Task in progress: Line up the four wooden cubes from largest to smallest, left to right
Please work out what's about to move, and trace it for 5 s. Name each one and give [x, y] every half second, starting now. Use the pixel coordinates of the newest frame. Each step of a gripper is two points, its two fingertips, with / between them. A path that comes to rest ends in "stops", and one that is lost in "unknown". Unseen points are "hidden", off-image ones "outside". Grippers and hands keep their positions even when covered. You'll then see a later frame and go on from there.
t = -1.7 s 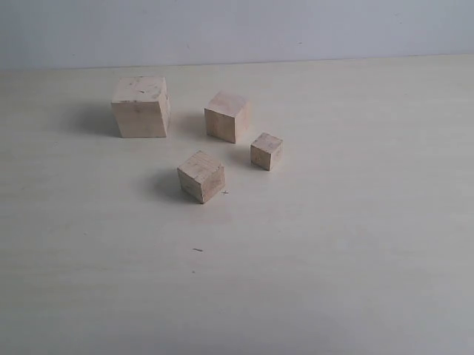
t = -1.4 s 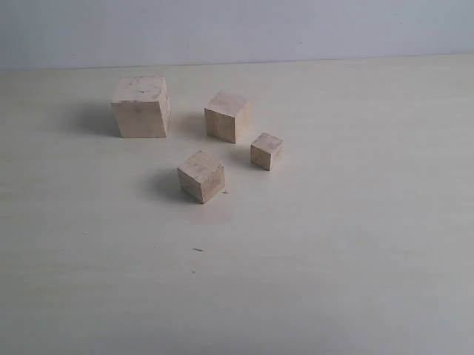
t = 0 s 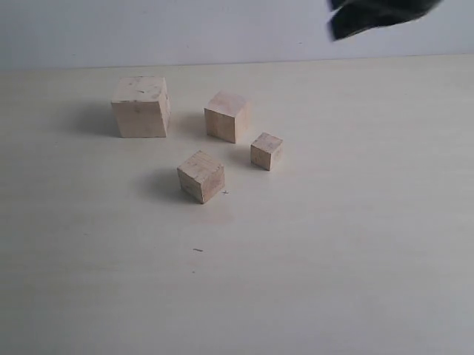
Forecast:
largest wooden cube: [141, 106] [141, 106] [141, 106] [138, 118] [135, 131] [130, 156] [117, 174] [121, 176] [130, 183] [138, 189] [140, 193]
robot's right gripper: [324, 36]/[324, 36] [184, 105]/[204, 84] [145, 103]/[171, 60] [138, 117]/[162, 75] [135, 128]/[148, 95] [107, 153]/[125, 117] [87, 188]/[107, 147] [90, 189]/[111, 148] [113, 207]/[131, 164] [117, 212]/[134, 170] [116, 193]/[137, 137]

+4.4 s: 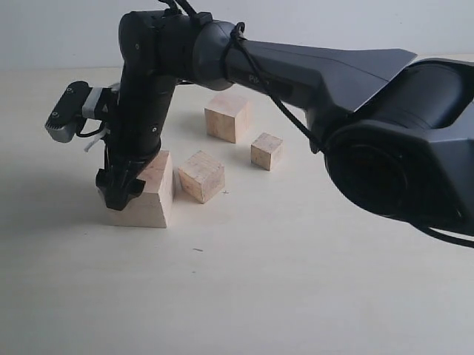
second-largest wooden cube: [227, 116] [227, 116] [227, 116] [228, 116] [229, 115] [242, 37] [220, 135] [204, 200] [199, 195] [192, 193] [184, 195]
second-smallest wooden cube: [201, 177] [201, 177] [201, 177] [201, 177] [201, 177] [201, 177] [201, 177] [201, 174] [202, 162] [200, 158] [197, 157]
robot's right gripper: [117, 212]/[134, 170] [129, 224]/[147, 171] [162, 7]/outside [216, 117]/[256, 84] [220, 124]/[244, 100] [228, 45]/[257, 18] [211, 141]/[235, 108] [200, 227]/[218, 189] [198, 214]/[210, 175] [186, 210]/[196, 172] [185, 217]/[191, 178]

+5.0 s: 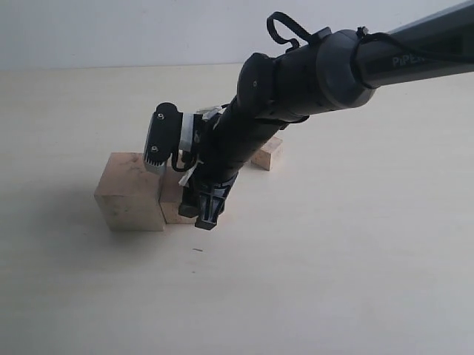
largest wooden cube: [132, 191] [132, 191] [132, 191] [132, 191] [132, 191] [132, 191] [132, 191] [132, 191] [129, 191] [122, 191] [116, 191]
second-largest wooden cube: [184, 195] [184, 195] [185, 195] [185, 197] [185, 198] [185, 198] [185, 198] [185, 198] [182, 199] [174, 200] [168, 199]
second-smallest wooden cube: [197, 157] [197, 157] [197, 157] [197, 157] [198, 156] [205, 154] [246, 96] [246, 189] [224, 203] [216, 200] [210, 200]
robot's right gripper: [185, 217]/[191, 178] [184, 216]/[191, 177] [185, 219]/[191, 177] [157, 118]/[194, 57] [185, 133]/[235, 108] [177, 158]/[224, 136] [225, 99]/[252, 76] [233, 219]/[244, 188] [216, 218]/[222, 188] [213, 220]/[215, 189] [202, 218]/[209, 189]

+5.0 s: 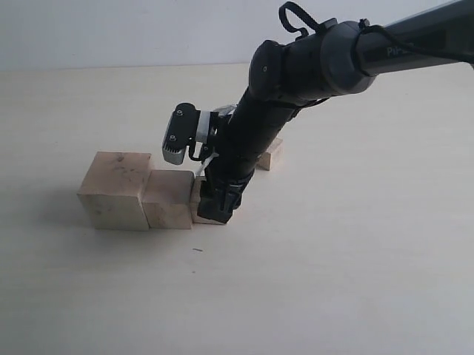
second-smallest wooden cube: [210, 200] [208, 199] [208, 197] [208, 197] [208, 197] [208, 197] [208, 197] [207, 196] [204, 195] stops
smallest wooden cube: [267, 151] [267, 151] [267, 151] [268, 140] [269, 130] [270, 117] [262, 200] [241, 207] [237, 201] [234, 196] [233, 196]
robot's right gripper: [202, 218]/[209, 189] [201, 217]/[208, 187] [195, 204]/[204, 159] [253, 92]/[296, 59] [255, 167]/[286, 141] [271, 135]/[287, 113] [267, 222]/[272, 197] [247, 223]/[251, 197] [243, 217]/[243, 190] [243, 214]/[242, 187] [240, 213]/[240, 186]

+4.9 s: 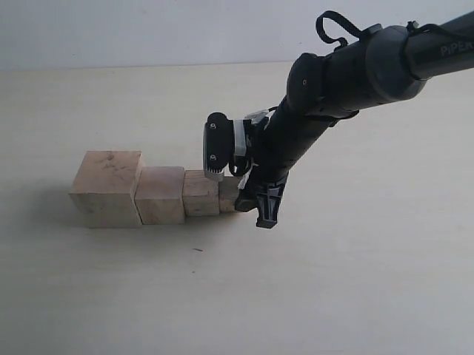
robot's right gripper: [240, 212]/[240, 185] [242, 227]/[242, 192] [236, 202]/[239, 159] [267, 180]/[269, 175] [256, 200]/[256, 200] [287, 132]/[287, 132] [429, 164]/[429, 164] outside outside outside outside

